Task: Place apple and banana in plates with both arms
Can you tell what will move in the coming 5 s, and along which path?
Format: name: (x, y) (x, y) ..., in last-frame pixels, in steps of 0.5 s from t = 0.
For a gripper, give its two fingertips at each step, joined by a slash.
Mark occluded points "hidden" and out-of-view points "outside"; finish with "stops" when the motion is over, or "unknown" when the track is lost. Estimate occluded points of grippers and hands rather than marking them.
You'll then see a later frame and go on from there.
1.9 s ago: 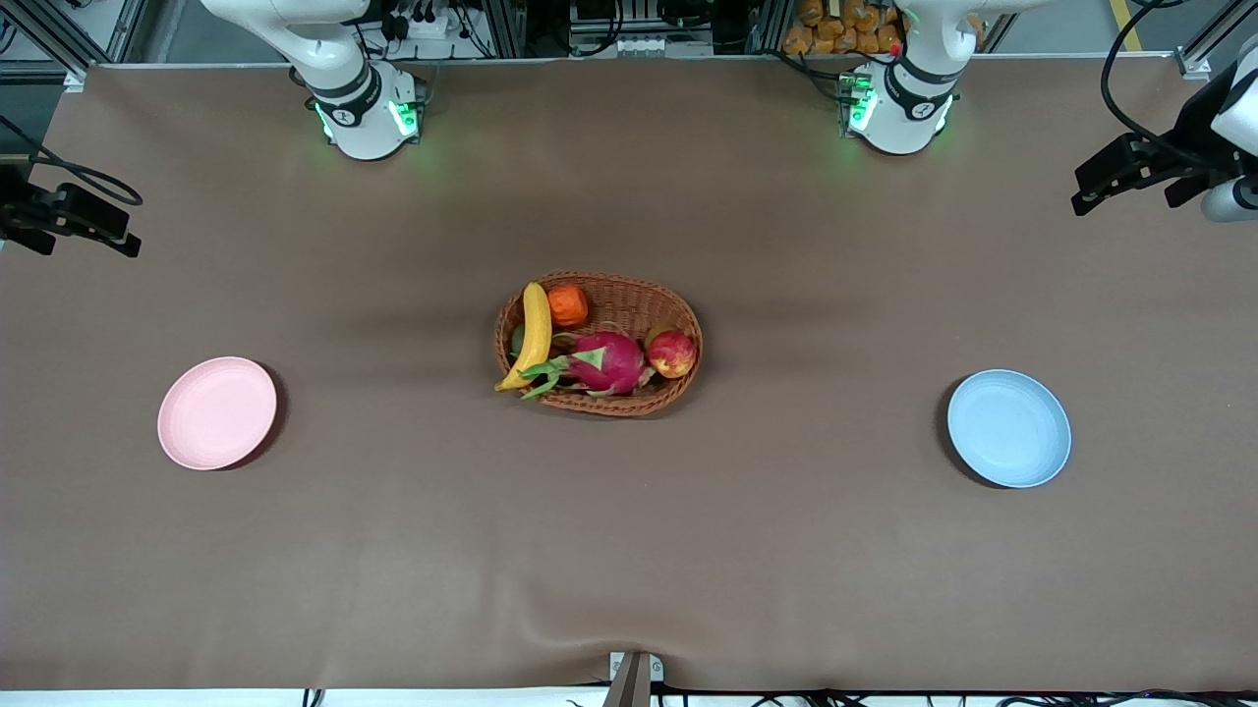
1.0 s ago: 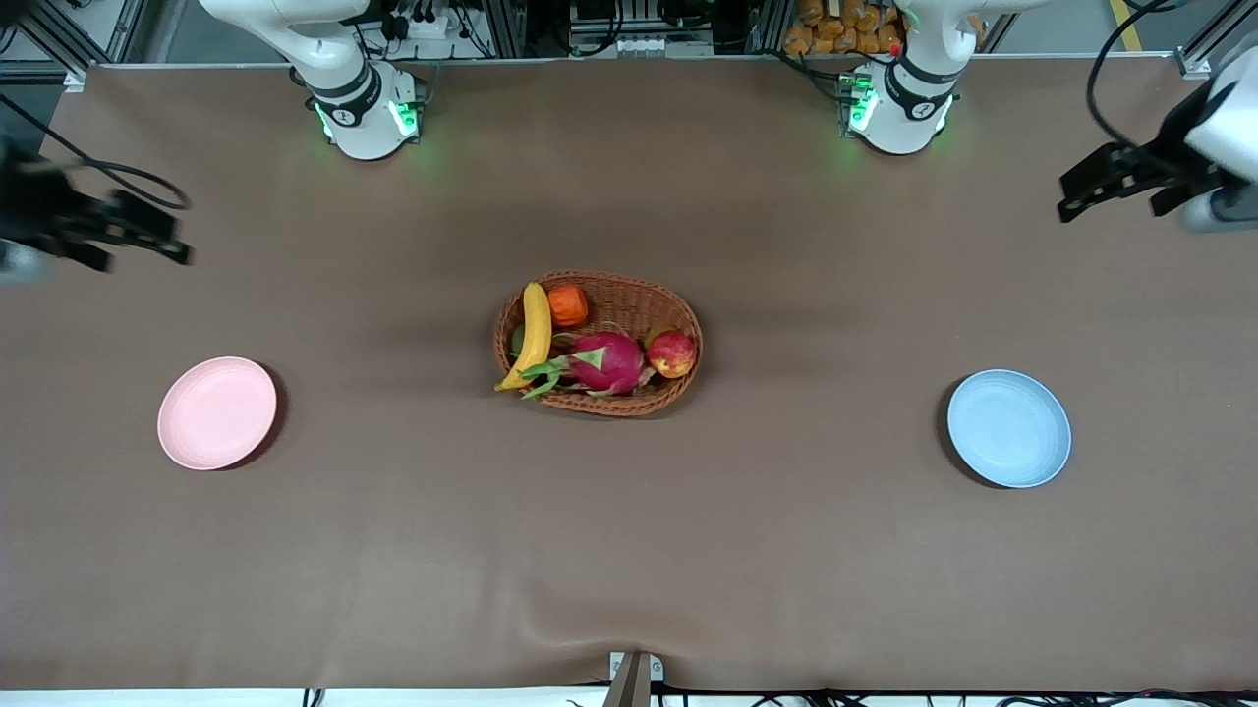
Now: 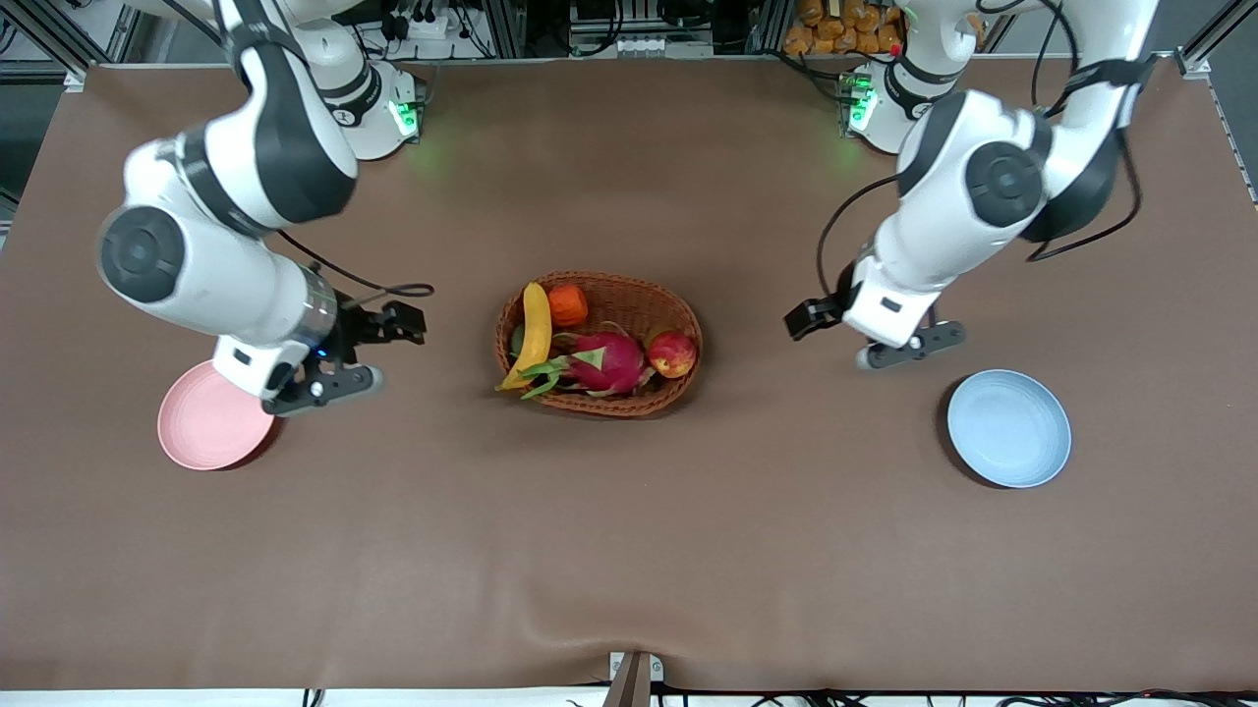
yellow banana: (533, 338) (533, 338) (533, 338) (533, 338) (533, 338) (532, 336) (526, 326) (497, 317) (419, 330) (315, 361) (215, 391)
robot's left gripper: (796, 334)/(852, 317) (752, 347)/(802, 325) (732, 353)/(779, 328) (716, 357)/(760, 330) (714, 358)/(757, 331) (707, 357)/(749, 330) (685, 361)/(724, 333) (671, 357)/(710, 328) (662, 363)/(700, 335) (664, 363)/(688, 345) (693, 367)/(722, 348)
robot's right gripper: (357, 356)/(419, 338) (403, 379)/(462, 360) (463, 363)/(515, 345) (499, 343)/(549, 330) (512, 337)/(561, 326) (521, 337)/(556, 331) (530, 333)/(552, 330) (502, 316)/(526, 312) (416, 339)/(442, 338) (289, 379)/(314, 381) (215, 396)/(238, 399)

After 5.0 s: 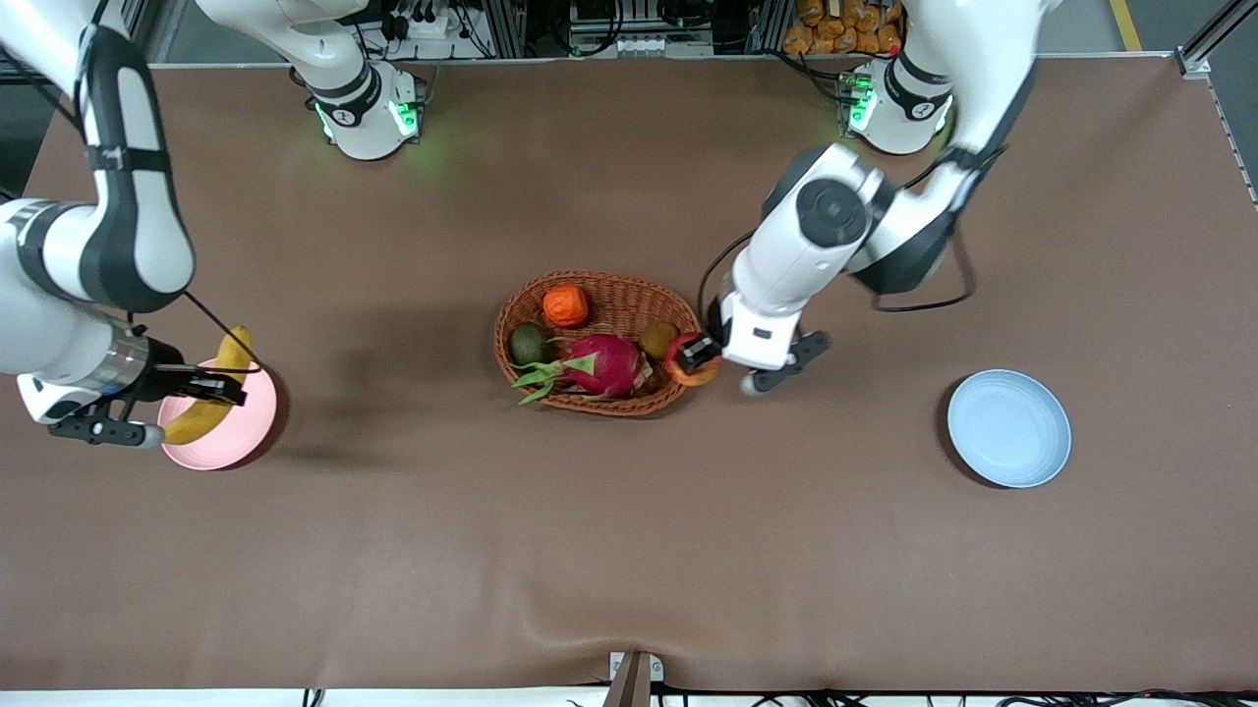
yellow banana: (216, 391) (192, 392) (180, 394) (192, 400) (203, 405) (210, 411) stops
red apple: (692, 359) (765, 357) (813, 356) (846, 360) (885, 359) (983, 353) (1074, 353) (1081, 369) (1030, 403) (1004, 407) (978, 412)
robot's left gripper: (688, 368)/(717, 349) (790, 360)/(826, 341) (796, 364)/(833, 346) (818, 368)/(855, 350) (868, 368)/(907, 352) (975, 363)/(1019, 352) (1068, 359)/(1111, 353) (1073, 376)/(1110, 372) (1024, 413)/(1053, 411) (1006, 426)/(1030, 425) (1009, 435)/(1048, 434)
robot's right gripper: (217, 397)/(241, 399) (200, 395)/(224, 397) (180, 394)/(202, 395) (197, 403)/(218, 403) (203, 407)/(225, 407) (197, 407)/(230, 407) (183, 409)/(233, 409) (170, 421)/(221, 420) (125, 432)/(182, 428) (98, 390)/(159, 383) (143, 347)/(205, 344)

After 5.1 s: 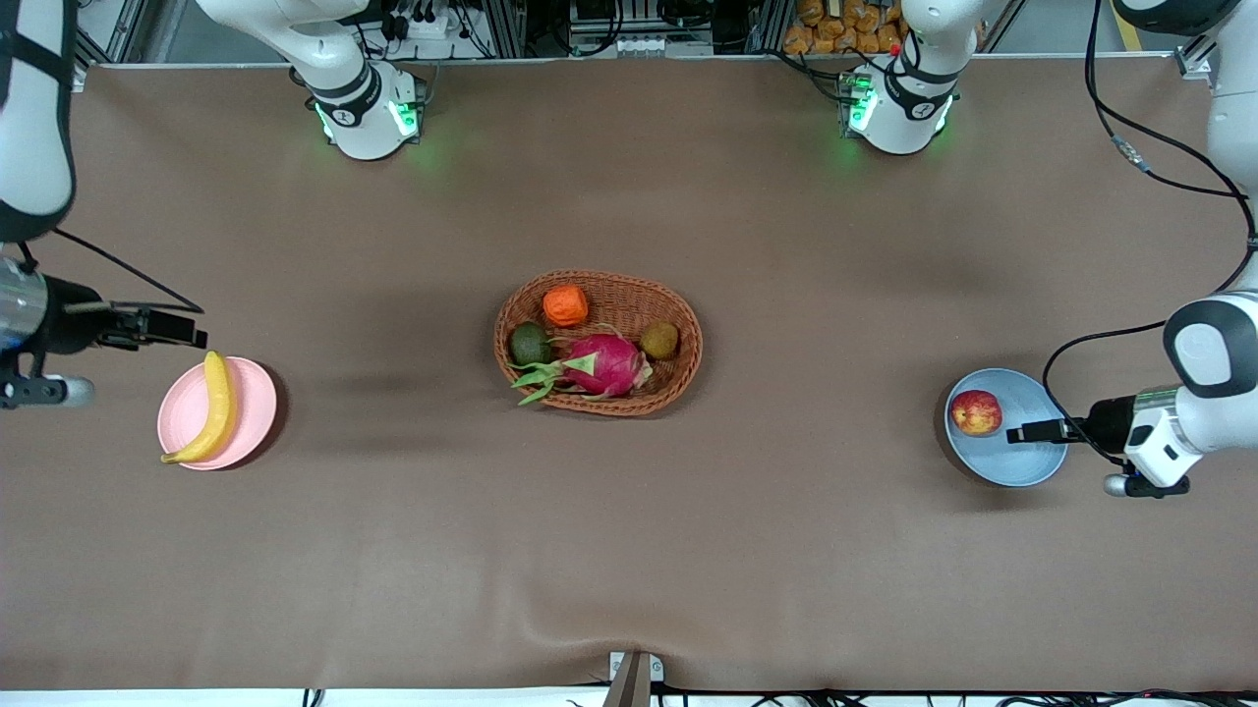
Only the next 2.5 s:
robot's left gripper: (1013, 437)/(1052, 436) (1042, 426)/(1092, 432) (1096, 364)/(1164, 370) (1126, 316)/(1207, 325) (1089, 296)/(1172, 303) (1088, 242)/(1176, 243)
robot's right gripper: (140, 343)/(202, 340) (79, 299)/(148, 298) (57, 262)/(130, 258) (50, 227)/(124, 231) (16, 233)/(100, 235) (19, 231)/(99, 234)

